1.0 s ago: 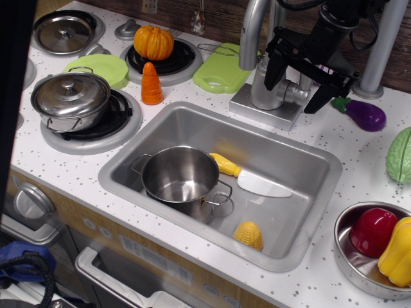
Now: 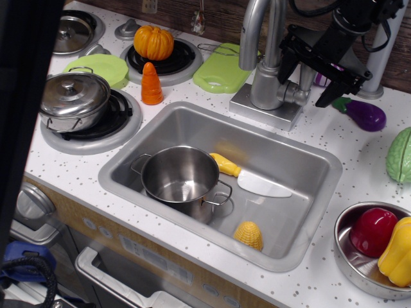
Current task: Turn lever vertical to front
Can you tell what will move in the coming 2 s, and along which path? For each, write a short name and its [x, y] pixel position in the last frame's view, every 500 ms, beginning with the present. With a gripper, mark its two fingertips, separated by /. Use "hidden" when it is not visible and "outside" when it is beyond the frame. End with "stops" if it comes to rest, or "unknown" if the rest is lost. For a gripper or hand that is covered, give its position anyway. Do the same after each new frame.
silver faucet lever: [306, 80] [306, 80] [306, 80] [300, 94] [295, 108]
black robot gripper: [281, 82]/[319, 107] [292, 66]/[324, 86] [299, 62]/[319, 74] [289, 90]/[310, 100] [278, 117]/[300, 125]

